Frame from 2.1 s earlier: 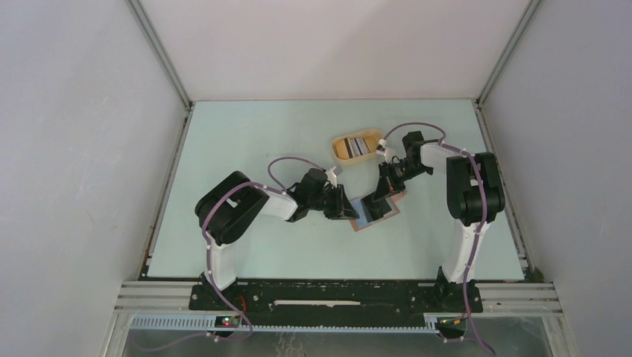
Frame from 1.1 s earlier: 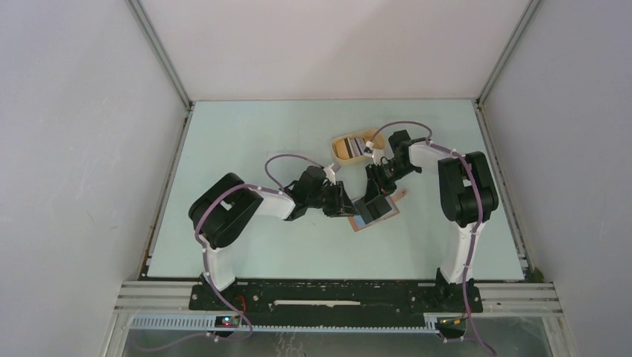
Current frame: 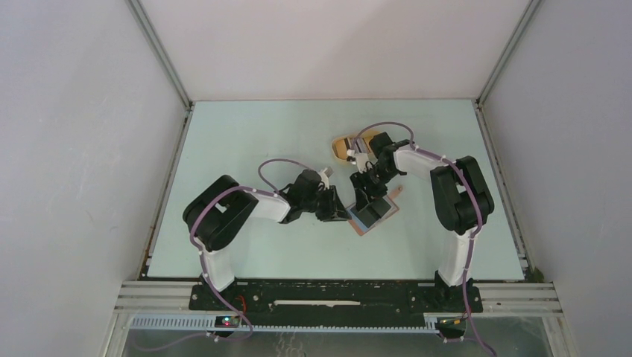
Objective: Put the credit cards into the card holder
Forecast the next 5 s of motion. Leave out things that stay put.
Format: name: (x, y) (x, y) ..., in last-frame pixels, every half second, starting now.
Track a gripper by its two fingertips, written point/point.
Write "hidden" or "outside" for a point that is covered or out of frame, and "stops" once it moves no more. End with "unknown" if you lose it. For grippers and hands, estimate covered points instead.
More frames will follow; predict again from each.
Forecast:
robot's left gripper: (347, 218)/(350, 217) (346, 218)/(349, 217) (346, 219)/(349, 218) (346, 219)/(349, 218) (345, 217)/(348, 216) (344, 214)/(347, 213) (342, 216)/(345, 214) (335, 204)/(339, 203) (293, 185)/(310, 180) (295, 195)/(308, 190) (317, 223)/(328, 219)
robot's right gripper: (358, 211)/(365, 207) (359, 210)/(366, 206) (356, 214)/(364, 208) (353, 220)/(361, 212) (351, 215)/(361, 210) (352, 214)/(362, 210) (351, 215)/(360, 211) (352, 217)/(362, 211) (352, 216)/(361, 212) (356, 208)/(360, 201) (370, 246)/(364, 227)

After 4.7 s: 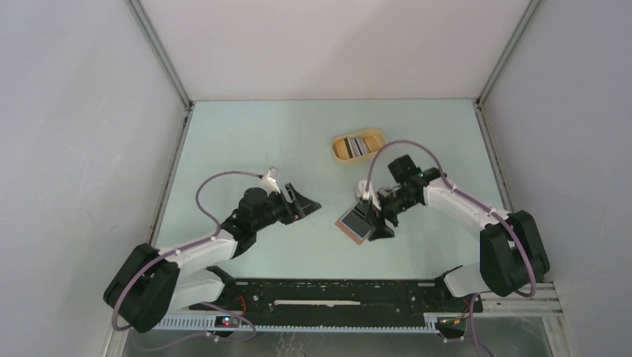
robot's left gripper: (308, 210)/(319, 205) (320, 223)/(331, 219) (323, 222)/(333, 217) (324, 220)/(334, 215) (329, 220)/(336, 215) (333, 221)/(338, 216) (340, 218)/(344, 213) (343, 218)/(346, 212) (346, 215)/(350, 209) (346, 217)/(350, 210) (350, 212)/(354, 207)
robot's right gripper: (368, 238)/(365, 221) (364, 238)/(359, 219) (364, 241)/(357, 220) (362, 239)/(357, 219) (363, 236)/(359, 218) (361, 232)/(359, 216) (361, 231)/(360, 216) (361, 227)/(361, 215) (361, 226)/(361, 214) (360, 223)/(360, 213) (360, 224)/(361, 209)

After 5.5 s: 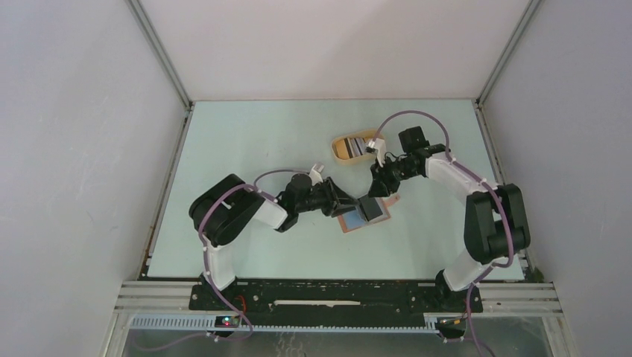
robot's left gripper: (356, 207)/(359, 203) (364, 208)/(368, 204) (369, 208)/(374, 204) (370, 207)/(376, 204) (339, 165)/(348, 165) (288, 148)/(309, 142) (286, 169)/(304, 158) (293, 172)/(311, 162) (295, 175)/(313, 165) stops
robot's right gripper: (369, 196)/(370, 193) (376, 193)/(377, 192) (378, 190)/(379, 189) (380, 174)/(384, 170) (368, 140)/(375, 138) (358, 132)/(369, 131) (354, 140)/(367, 141) (351, 143)/(363, 144) (347, 143)/(356, 147) (343, 141)/(349, 147) (337, 142)/(344, 149)

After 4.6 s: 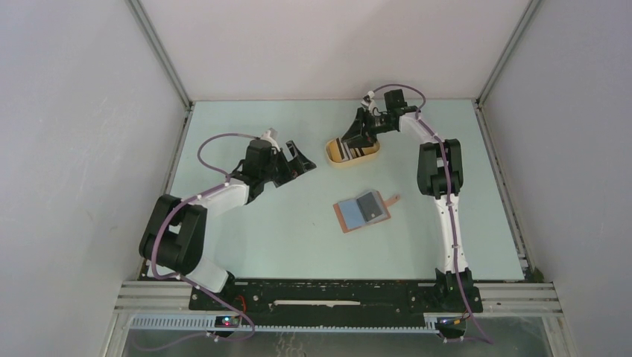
robot's right gripper: (341, 141)/(347, 147) (336, 144)/(343, 150) (329, 150)/(339, 155) (331, 151)/(340, 156) (339, 145)/(347, 151) (345, 145)/(351, 148) (347, 148)/(353, 151) (350, 144)/(355, 148) (352, 145)/(355, 147) stops

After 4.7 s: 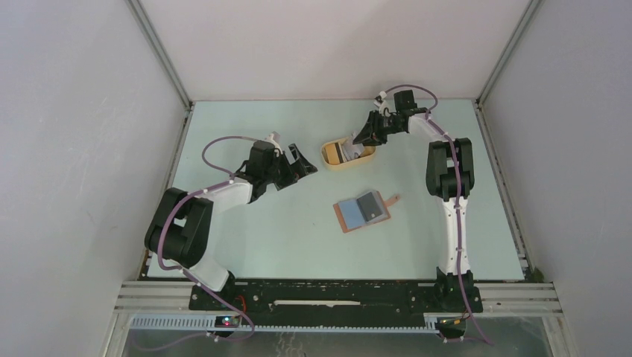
white credit card: (354, 146) (355, 146) (355, 145) (362, 137) (368, 128) (363, 165) (355, 183) (353, 185) (348, 190) (345, 203) (349, 212)
robot's left gripper: (298, 180)/(316, 170) (298, 179)/(316, 169) (298, 179)/(316, 169) (299, 178)/(316, 168) (298, 161)/(315, 153) (313, 174)/(325, 167) (338, 180)/(342, 177) (346, 181)/(346, 181) (341, 186)/(341, 186) (335, 200)/(335, 200) (342, 211)/(342, 211)
robot's right gripper: (355, 142)/(357, 144) (357, 144)/(357, 144) (359, 143)/(359, 143) (363, 143)/(363, 143) (374, 128)/(374, 128) (367, 165)/(367, 165) (356, 181)/(356, 181) (355, 181)/(355, 181) (359, 178)/(360, 176) (372, 193)/(373, 191) (376, 205)/(376, 205)

